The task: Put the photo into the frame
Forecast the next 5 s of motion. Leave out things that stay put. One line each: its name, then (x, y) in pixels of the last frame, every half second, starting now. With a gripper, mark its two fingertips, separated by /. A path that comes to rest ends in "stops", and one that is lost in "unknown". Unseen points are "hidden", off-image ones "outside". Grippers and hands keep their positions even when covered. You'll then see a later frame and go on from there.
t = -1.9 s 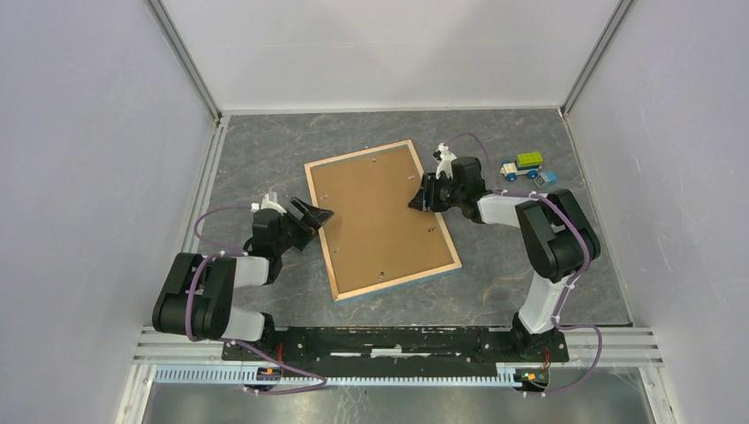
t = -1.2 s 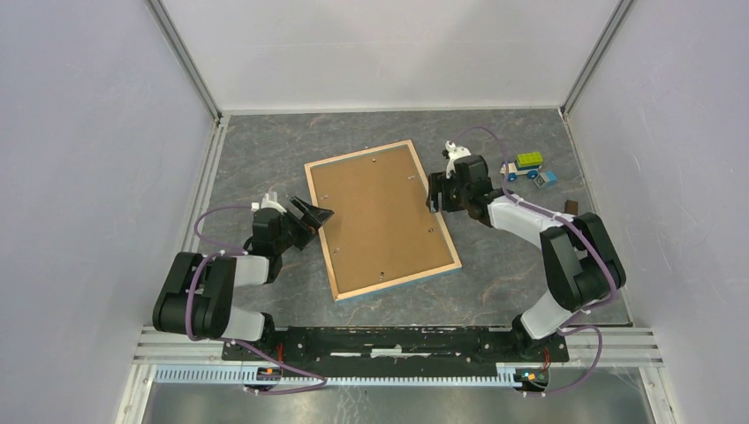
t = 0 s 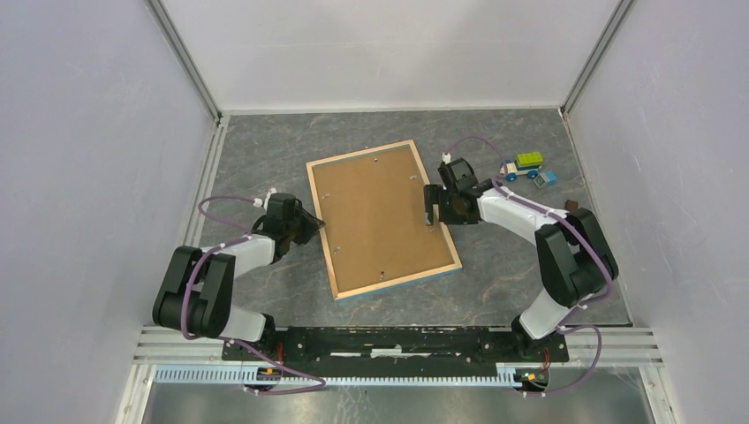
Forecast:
robot's right gripper: (429, 222)/(458, 221) (429, 229)/(454, 229) (433, 229)/(449, 228) (439, 228)/(448, 227) (439, 229)/(448, 227) (439, 227)/(452, 225) (442, 226)/(450, 224) stops

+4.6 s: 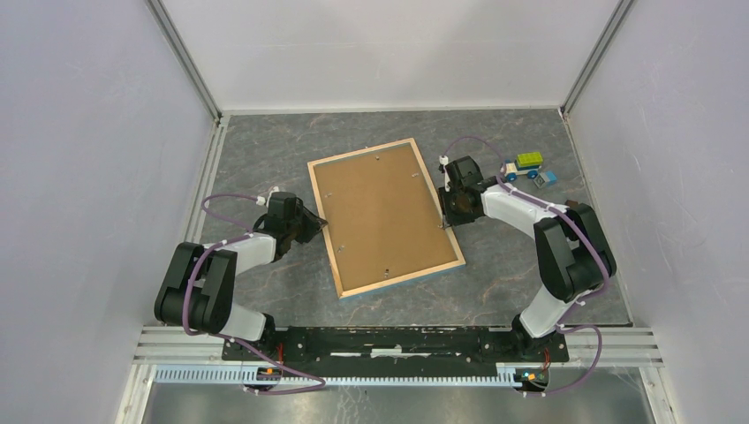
robot's right gripper: (445, 225)/(455, 223) (446, 225)/(452, 224) (446, 221)/(453, 219) (443, 227)/(452, 224) (445, 226)/(451, 224) (445, 225)/(448, 224) (438, 234)/(451, 230) (428, 173)/(451, 171) (416, 170)/(437, 169) (422, 172)/(442, 171) (424, 174)/(439, 174)

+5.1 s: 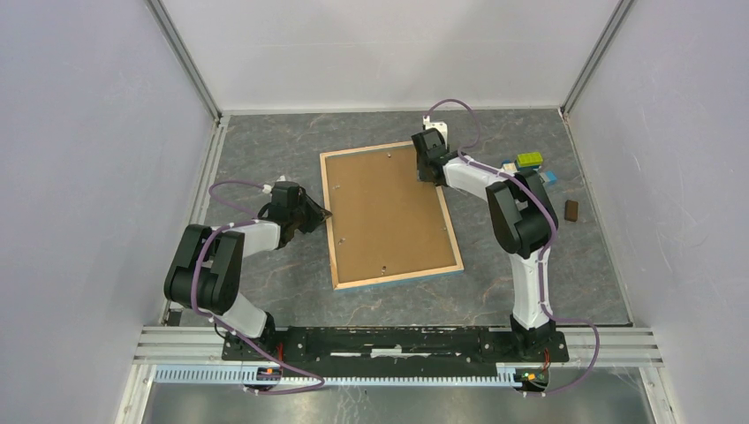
wooden picture frame: (386, 213) (386, 213) (386, 213) (385, 213) (386, 213) (398, 213) (401, 209) (388, 201) (374, 202) (377, 206) (382, 212)
robot's left gripper: (327, 218)/(330, 214) (327, 218)/(331, 214) (327, 218)/(331, 214) (328, 238)/(349, 224) (359, 290)/(383, 276) (385, 286)/(395, 273) (381, 278)/(385, 273) (332, 251)/(337, 248) (313, 246)/(319, 245) stops
robot's right gripper: (426, 175)/(438, 174) (433, 175)/(438, 174) (429, 176)/(441, 174) (436, 184)/(441, 183) (453, 205)/(453, 205) (462, 211)/(462, 211) (470, 202)/(481, 209) (456, 184)/(485, 186) (431, 163)/(459, 162) (437, 194)/(461, 196) (442, 193)/(468, 198)

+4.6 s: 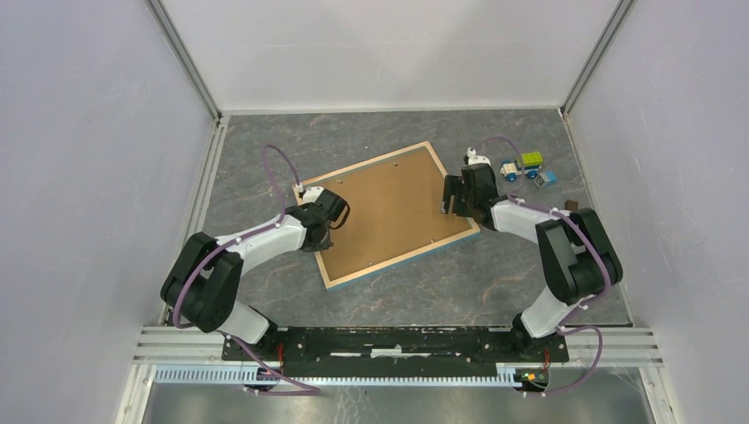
robot's right gripper: (443, 205)/(468, 207) (442, 196)/(468, 202) (447, 197)/(469, 202) (451, 196)/(465, 199) (446, 197)/(466, 200) (447, 200)/(465, 202) (448, 200)/(464, 202) (449, 202)/(462, 201) (451, 201)/(460, 199) (448, 196)/(455, 193) (449, 208)/(454, 207)

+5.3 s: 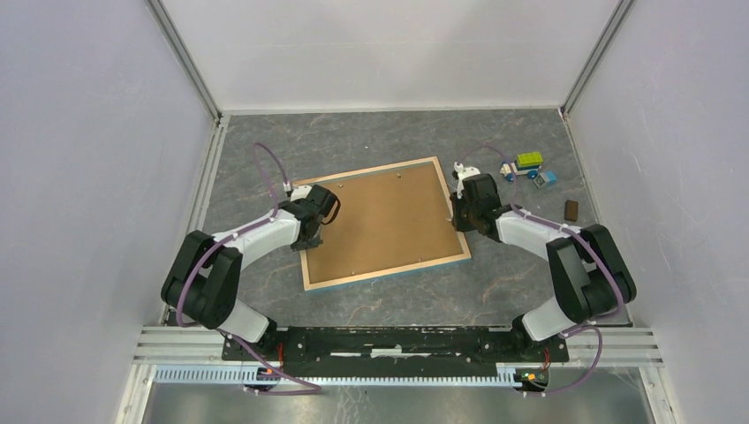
wooden picture frame: (376, 221) (377, 223) (377, 222) (377, 221) (377, 219) (379, 220) (379, 220) (382, 221) (391, 214) stops
robot's left gripper: (300, 245)/(305, 244) (302, 245)/(306, 245) (302, 245)/(306, 245) (302, 245)/(306, 245) (303, 243)/(307, 242) (304, 242)/(309, 242) (304, 242)/(309, 242) (304, 240)/(308, 239) (304, 218)/(329, 209) (349, 278)/(375, 266) (372, 284)/(390, 261)
robot's right gripper: (453, 223)/(458, 222) (452, 223)/(466, 219) (454, 223)/(465, 219) (453, 222)/(463, 219) (454, 215)/(457, 214) (450, 217)/(463, 213) (452, 221)/(463, 217) (461, 221)/(461, 221) (470, 228)/(470, 228) stops

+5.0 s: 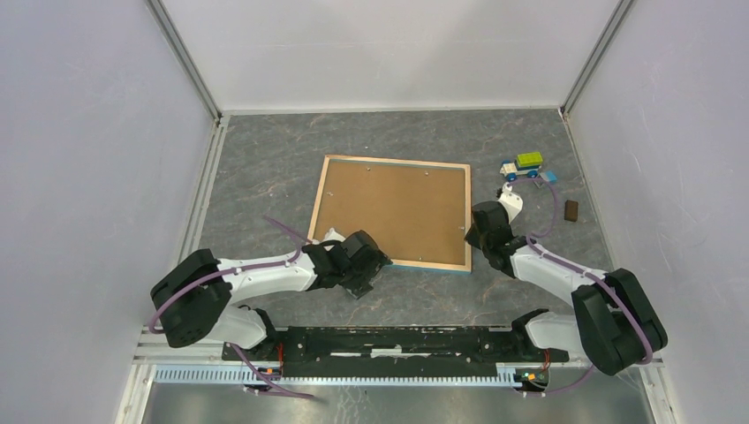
robot's left gripper: (372, 284)/(389, 261) (380, 269)/(389, 251) (373, 259)/(378, 252) (335, 249)/(341, 246) stops
robot's right gripper: (473, 231)/(473, 231) (473, 234)/(473, 234) (474, 228)/(492, 229) (444, 161)/(471, 158) (444, 196)/(469, 197) (440, 202)/(464, 202) stops

